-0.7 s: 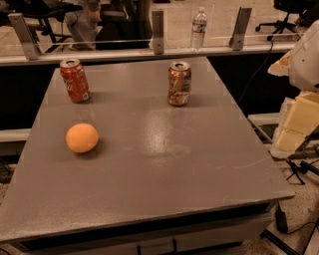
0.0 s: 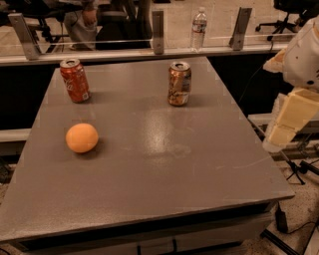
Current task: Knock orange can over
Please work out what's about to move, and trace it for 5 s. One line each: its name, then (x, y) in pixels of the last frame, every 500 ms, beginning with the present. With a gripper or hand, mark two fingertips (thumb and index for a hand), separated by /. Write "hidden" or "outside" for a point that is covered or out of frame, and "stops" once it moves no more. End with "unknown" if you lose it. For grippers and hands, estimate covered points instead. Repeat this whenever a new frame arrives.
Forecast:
orange soda can: (179, 84) (179, 84) (179, 84) (179, 84) (179, 84) (179, 84) (179, 84) (179, 83) (179, 83) (178, 80) (177, 77)
robot gripper: (270, 148)/(270, 131) (249, 135)/(250, 120) (228, 123)/(230, 109) (209, 111)/(213, 98) (194, 104)/(198, 90) (181, 99)/(185, 85) (170, 96)/(175, 81) (170, 92)/(173, 79) (169, 87)/(172, 77) (167, 83)/(170, 74) (168, 82)/(171, 73)
human hand: (84, 21)/(87, 25) (81, 14)/(84, 18) (78, 8)/(81, 11) (76, 8)/(79, 11) (86, 14)/(88, 17) (94, 18)/(96, 22) (89, 15)/(93, 19) stops

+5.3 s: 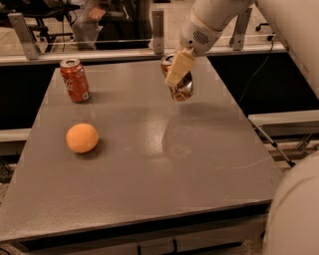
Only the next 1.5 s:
orange soda can: (177, 78) (180, 84) (180, 88) (181, 90)
robot gripper: (170, 83)/(172, 74) (173, 90)/(174, 80) (174, 95)/(175, 84) (175, 97)/(176, 86)
human hand: (89, 16)/(93, 19) (94, 17)/(98, 20) (96, 17)/(100, 20) (91, 16)/(94, 19)

